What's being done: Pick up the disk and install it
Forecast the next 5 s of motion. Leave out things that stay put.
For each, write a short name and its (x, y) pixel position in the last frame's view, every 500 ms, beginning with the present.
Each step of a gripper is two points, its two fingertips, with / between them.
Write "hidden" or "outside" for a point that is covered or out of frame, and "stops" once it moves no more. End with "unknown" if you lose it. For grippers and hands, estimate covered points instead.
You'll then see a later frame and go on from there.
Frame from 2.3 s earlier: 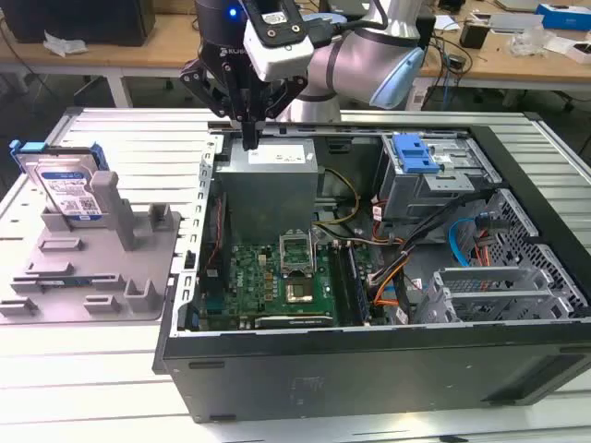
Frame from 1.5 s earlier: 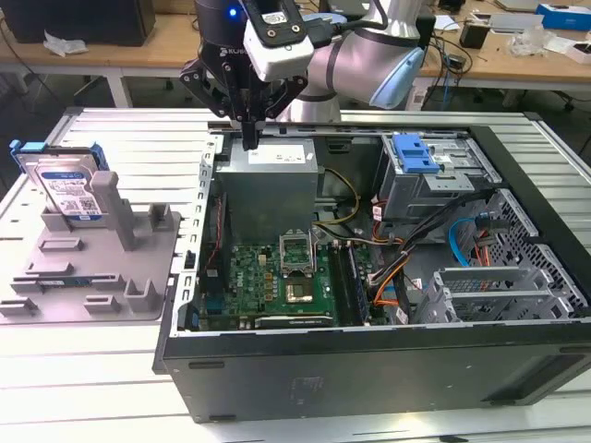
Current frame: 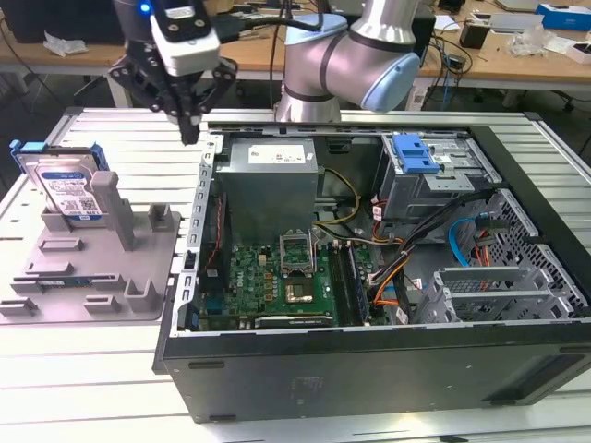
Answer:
gripper: (189, 144)/(188, 144) (172, 143)/(172, 143) (146, 142)/(146, 141) (127, 139)/(126, 139) (112, 136)/(111, 136) (100, 133)/(100, 133) (87, 129)/(87, 129) (78, 127)/(78, 127) stops

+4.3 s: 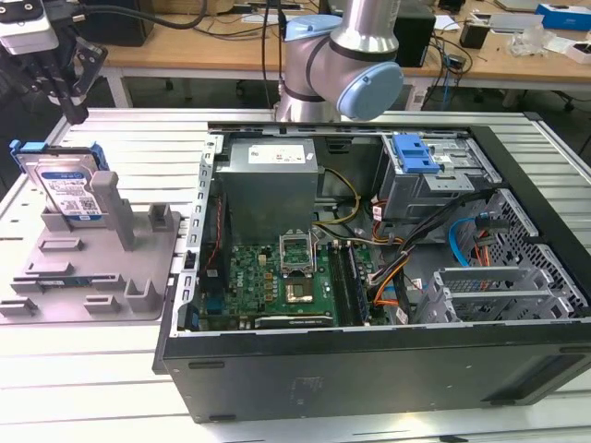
gripper: (77, 126)/(77, 126) (77, 126)/(77, 126) (77, 126)/(76, 126) (77, 126)/(76, 126) (75, 126)/(75, 126) (75, 126)/(74, 126) (79, 125)/(67, 127) (88, 121)/(56, 129) stops

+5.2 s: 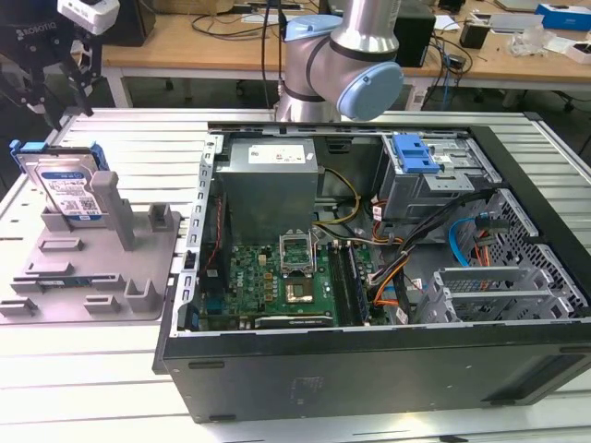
gripper: (83, 119)/(55, 132) (81, 119)/(55, 133) (79, 119)/(56, 134) (77, 119)/(57, 135) (75, 119)/(58, 136) (73, 119)/(59, 137) (71, 120)/(60, 137) (71, 119)/(60, 137) (61, 118)/(50, 135) (53, 117)/(41, 133) (41, 116)/(28, 133)

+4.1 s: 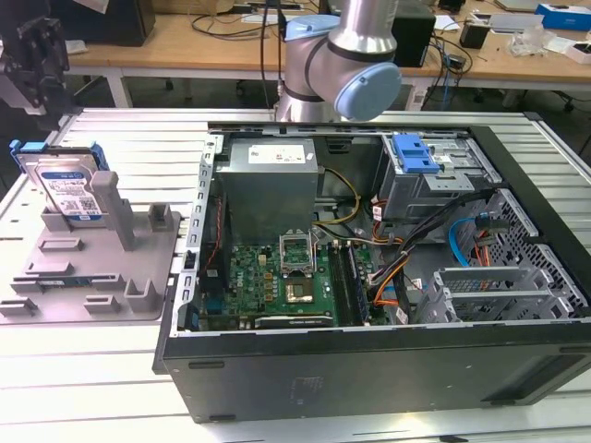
gripper: (60, 118)/(48, 135) (51, 116)/(39, 133) (38, 116)/(25, 133) (32, 118)/(19, 135) (33, 120)/(20, 137) (33, 123)/(20, 140) (35, 126)/(22, 142) (35, 128)/(23, 145) (36, 130)/(23, 147) stops

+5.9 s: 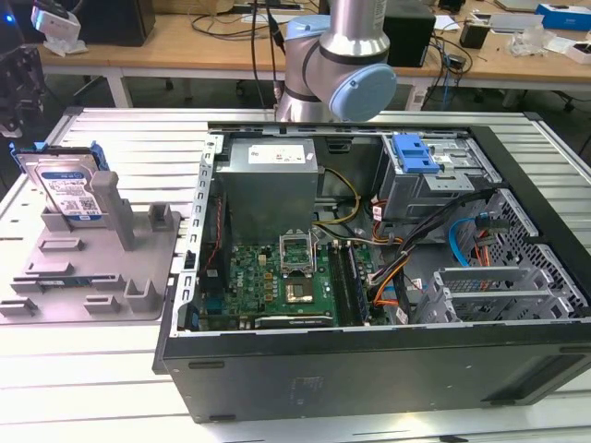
gripper: (39, 139)/(27, 156) (40, 141)/(28, 158) (41, 143)/(29, 160) (42, 146)/(30, 162) (42, 148)/(30, 164) (42, 150)/(30, 166) stops

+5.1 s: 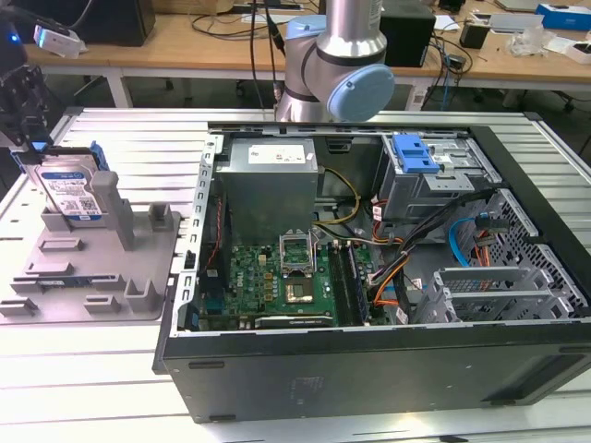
gripper: (43, 153)/(33, 170) (44, 155)/(33, 171) (44, 157)/(34, 173) (45, 159)/(35, 175) (46, 160)/(36, 177) (47, 162)/(37, 178) (48, 163)/(38, 180) (48, 167)/(40, 180) stops

